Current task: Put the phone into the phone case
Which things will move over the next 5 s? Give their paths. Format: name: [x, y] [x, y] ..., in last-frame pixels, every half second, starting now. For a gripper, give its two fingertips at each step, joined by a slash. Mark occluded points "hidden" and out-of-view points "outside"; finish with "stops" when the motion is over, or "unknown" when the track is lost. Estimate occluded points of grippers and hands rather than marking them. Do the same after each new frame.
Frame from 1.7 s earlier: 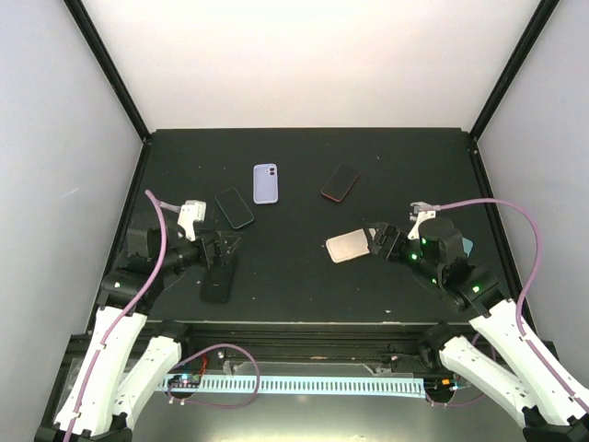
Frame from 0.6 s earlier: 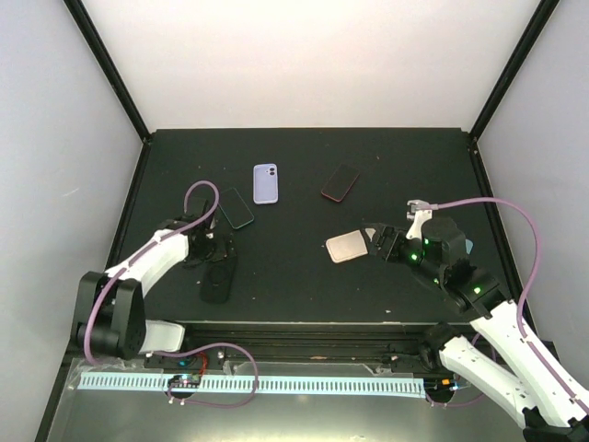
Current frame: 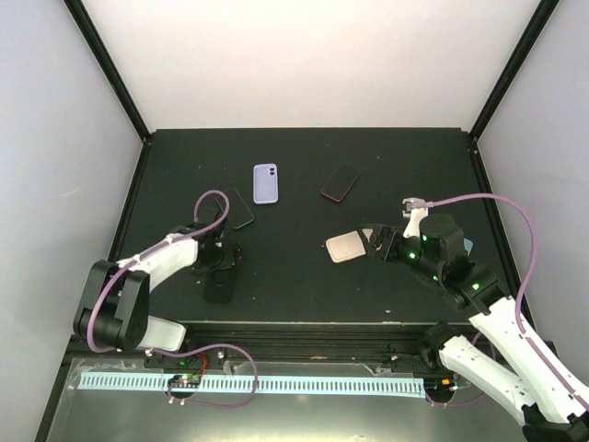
black phone case: [222, 279] [231, 282] [240, 285] [253, 276] [277, 261] [291, 254] [296, 256] [304, 258] [313, 265] [299, 275] [294, 277]
left gripper: [239, 252]/[234, 268] [250, 258]/[243, 274] [261, 263]/[251, 279] [270, 254]/[262, 267] [290, 245]/[286, 252] [301, 243]/[298, 246] [301, 243]/[299, 247] [299, 242]/[296, 246] [271, 239]/[268, 244] [265, 251]/[262, 256] [265, 260]/[262, 263]
right gripper: [358, 227]/[365, 245] [360, 228]/[368, 248] [362, 230]/[372, 252] [351, 242]/[360, 259] [332, 255]/[339, 264] [309, 259]/[313, 263] [298, 260]/[302, 264] [300, 265]/[303, 268] [308, 269]/[312, 274] [300, 267]/[304, 274] [333, 250]/[335, 260]

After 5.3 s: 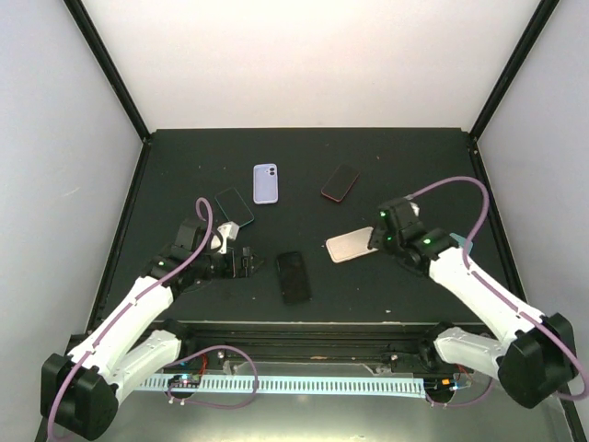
red-edged phone: [340, 183] [340, 183] [340, 183] [340, 183] [340, 183] [331, 194] [313, 215] [300, 222] [300, 223] [300, 223] [295, 232]
right gripper: [370, 236]/[370, 248] [417, 228]/[418, 236] [385, 192]/[384, 203] [362, 166]/[362, 180] [344, 150]/[348, 166] [333, 167]/[343, 182] [323, 197]/[331, 210] [318, 211]/[319, 225] [298, 198]/[306, 213] [289, 213]/[298, 226] [286, 228]/[299, 240]

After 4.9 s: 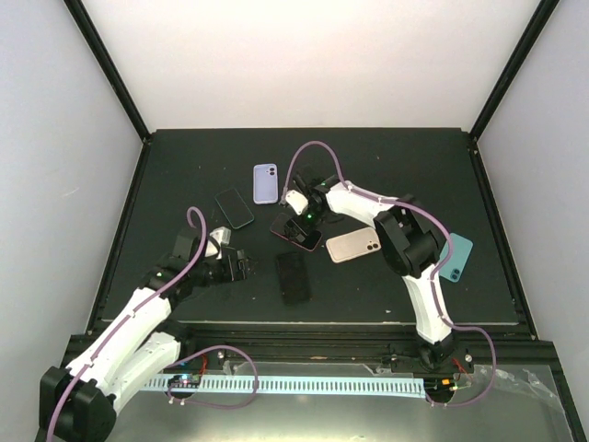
red-edged phone: [295, 232] [295, 232] [296, 232] [297, 232] [312, 242] [301, 255] [289, 268] [286, 273] [287, 274] stops
right gripper: [286, 227]/[299, 239] [284, 231]/[296, 244] [283, 231]/[295, 244] [283, 229]/[295, 241] [299, 237]/[312, 251] [290, 248]/[299, 261] [280, 260]/[286, 271] [278, 263]/[283, 274] [279, 265]/[283, 276] [281, 265]/[286, 276] [284, 265]/[288, 276]

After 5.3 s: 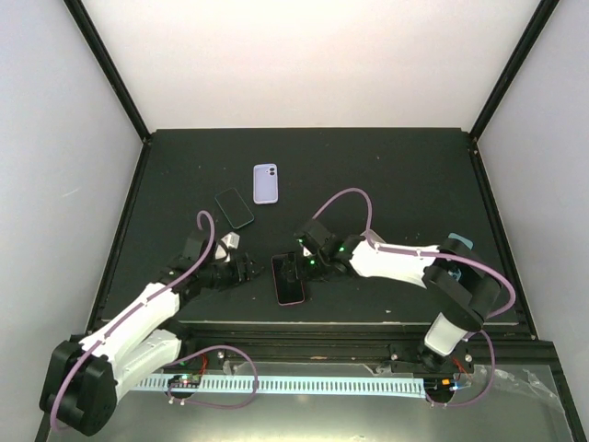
red-edged phone: [288, 279] [288, 279] [287, 278] [288, 278] [291, 277] [293, 278] [293, 278] [294, 277] [294, 277] [297, 273] [298, 272]
left gripper: [265, 267]/[262, 271] [276, 274]/[273, 278] [279, 280]/[276, 283] [279, 281]/[276, 285] [279, 281]/[277, 285] [281, 281]/[278, 285] [281, 281]/[278, 287] [280, 287]/[277, 291] [281, 288]/[278, 292] [284, 284]/[282, 289] [286, 283]/[283, 288]
right gripper: [286, 265]/[290, 275] [299, 270]/[302, 277] [301, 274]/[303, 279] [303, 275]/[305, 281] [304, 276]/[306, 282] [306, 278]/[309, 283] [309, 281]/[311, 286] [310, 286]/[311, 291] [307, 285]/[309, 291] stops

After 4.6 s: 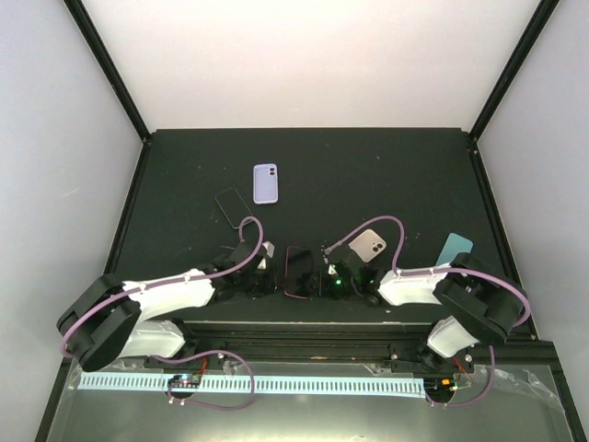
black phone case: [298, 274] [298, 273] [298, 273] [295, 271] [292, 270] [289, 269] [292, 271] [294, 272] [294, 272] [294, 272] [288, 266]
red-edged phone: [298, 273] [298, 272] [298, 272] [295, 270] [292, 269] [289, 268] [292, 270] [294, 271] [294, 271] [294, 271] [288, 266]
left gripper: [285, 284]/[283, 288] [286, 283]/[283, 288] [286, 283]/[283, 287] [284, 280]/[282, 285] [283, 278]/[280, 283] [282, 279]/[280, 284] [281, 280]/[279, 285] [282, 280]/[279, 285] [284, 280]/[281, 285] [280, 271]/[277, 278] [272, 251]/[270, 256]
right gripper: [306, 282]/[311, 288] [308, 281]/[312, 288] [309, 281]/[313, 287] [306, 275]/[310, 282] [302, 269]/[305, 276] [297, 272]/[301, 278] [297, 276]/[301, 281] [297, 278]/[302, 283] [300, 278]/[304, 283] [301, 278]/[305, 283] [297, 275]/[300, 279]

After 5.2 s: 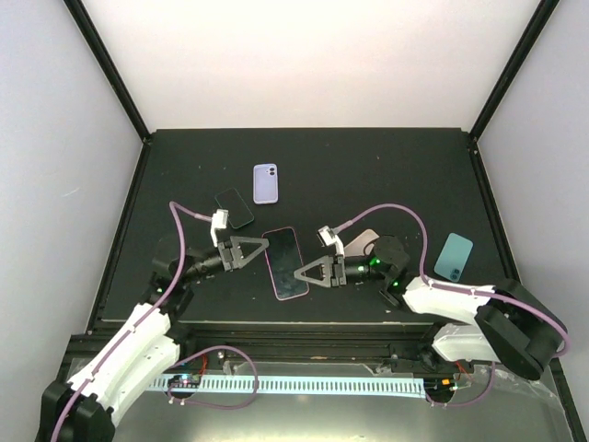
black phone case: [285, 263] [285, 266] [286, 262] [288, 254] [289, 247] [290, 250] [291, 253] [294, 263] [296, 273] [298, 271] [300, 263]
red-edged phone: [285, 263] [285, 266] [286, 262] [288, 254] [289, 247] [290, 250] [291, 253] [294, 263] [296, 273] [298, 271] [300, 263]
left gripper: [269, 241]/[267, 246] [269, 243]/[268, 247] [271, 247]/[269, 252] [274, 254]/[272, 258] [277, 261]/[275, 265] [277, 265]/[275, 269] [277, 267]/[275, 270] [280, 256]/[278, 260] [284, 242]/[282, 246] [284, 240]/[283, 244] [284, 234]/[283, 239]
right gripper: [294, 274]/[297, 277] [294, 274]/[297, 278] [293, 270]/[296, 274] [293, 263]/[296, 267] [293, 256]/[295, 260] [295, 241]/[298, 245] [298, 231]/[301, 236] [301, 237]/[304, 241] [303, 246]/[306, 250] [303, 249]/[306, 253] [307, 263]/[310, 267]

